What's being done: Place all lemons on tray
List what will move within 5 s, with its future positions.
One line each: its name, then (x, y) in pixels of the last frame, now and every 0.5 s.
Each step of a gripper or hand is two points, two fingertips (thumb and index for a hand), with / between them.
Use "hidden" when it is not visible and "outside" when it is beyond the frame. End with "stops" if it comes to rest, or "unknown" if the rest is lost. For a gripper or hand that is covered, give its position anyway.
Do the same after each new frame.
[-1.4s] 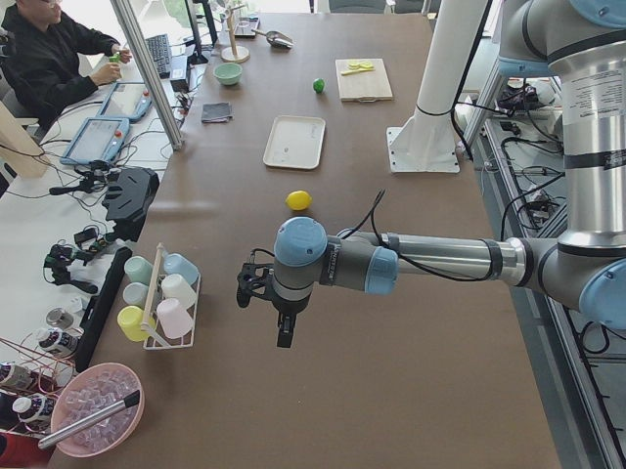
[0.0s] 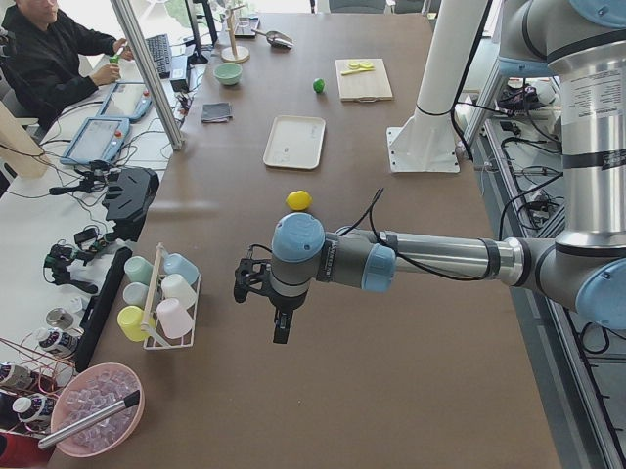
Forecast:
human hand on the left: (115, 64)/(119, 68) (115, 64)/(119, 68) (115, 64)/(119, 68) (115, 64)/(119, 67) (115, 64)/(119, 67) (114, 64)/(118, 67) (114, 64)/(118, 67) (114, 64)/(118, 67) (82, 58)/(86, 62) (48, 52)/(52, 56) outside
human hand on the right: (119, 47)/(126, 40) (103, 37)/(105, 31) (86, 27)/(84, 21) (72, 19)/(66, 13) (65, 16)/(60, 8) (58, 12)/(53, 3) (59, 15)/(53, 6) (61, 18)/(55, 11) (50, 23)/(43, 17) (40, 28)/(32, 23) (47, 41)/(42, 39)
robot's left gripper: (280, 337)/(285, 301) (276, 332)/(282, 297) (260, 308)/(271, 275) (243, 277)/(257, 248) (250, 246)/(257, 218) (258, 231)/(264, 205) (260, 225)/(264, 200) (266, 219)/(270, 195) stops
robot's right gripper: (315, 15)/(314, 6) (314, 16)/(313, 7) (305, 15)/(304, 7) (301, 21)/(301, 13) (299, 30)/(298, 23) (300, 46)/(299, 39) (303, 65)/(302, 57) (306, 79)/(305, 71) (313, 87)/(312, 79) (318, 90)/(316, 82) (319, 91)/(318, 82)

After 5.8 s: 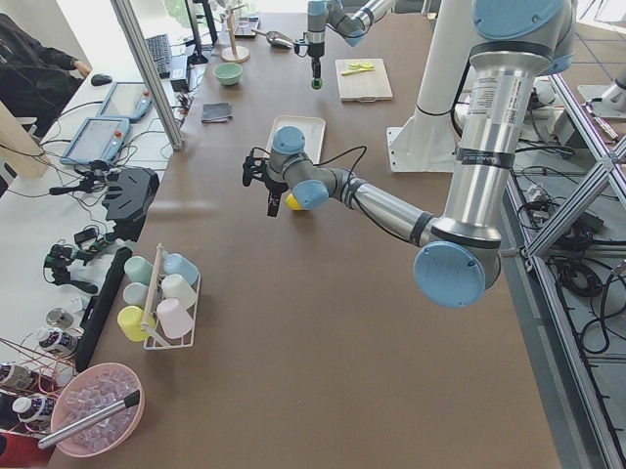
yellow lemon: (298, 200) (298, 200) (298, 200) (298, 201) (297, 201) (294, 185) (290, 167) (292, 154) (299, 151) stops
green lime: (317, 83) (314, 83) (311, 84) (308, 90) (305, 96) hidden hidden hidden hidden hidden (291, 126)
robot's left gripper: (271, 215)/(274, 191) (273, 212)/(276, 190) (284, 208)/(286, 187) (293, 209)/(296, 189) (299, 211)/(302, 191) (301, 203)/(303, 188) (295, 178)/(296, 162) (295, 162)/(296, 148) (303, 159)/(304, 145) (304, 156)/(304, 142) (297, 155)/(299, 137)
robot's right gripper: (317, 88)/(316, 82) (314, 86)/(313, 81) (311, 87)/(309, 82) (308, 91)/(306, 85) (305, 99)/(304, 94) (304, 104)/(303, 98) (304, 113)/(303, 107) (298, 122)/(298, 115) (294, 125)/(293, 118) stops

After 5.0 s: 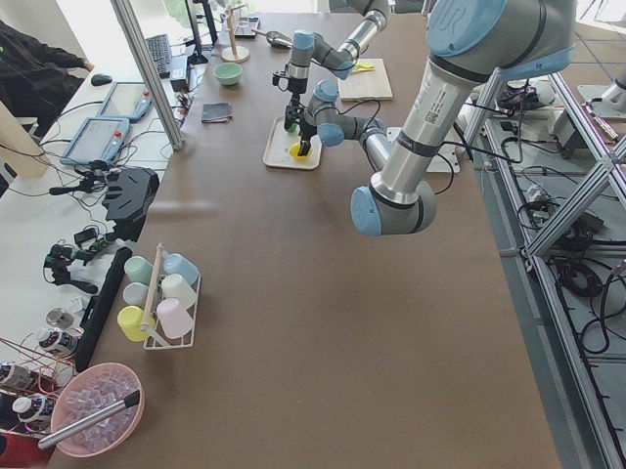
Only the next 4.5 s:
robot's left gripper: (297, 155)/(299, 137) (270, 159)/(276, 140) (244, 185)/(258, 168) (221, 216)/(242, 200) (230, 264)/(249, 243) (237, 316)/(252, 285) (244, 334)/(256, 299) (249, 340)/(260, 304) (251, 347)/(261, 310) (251, 349)/(261, 312)
robot's right gripper: (293, 123)/(294, 115) (289, 98)/(291, 90) (282, 68)/(281, 61) (278, 41)/(276, 33) (289, 22)/(286, 12) (296, 17)/(294, 8) stops

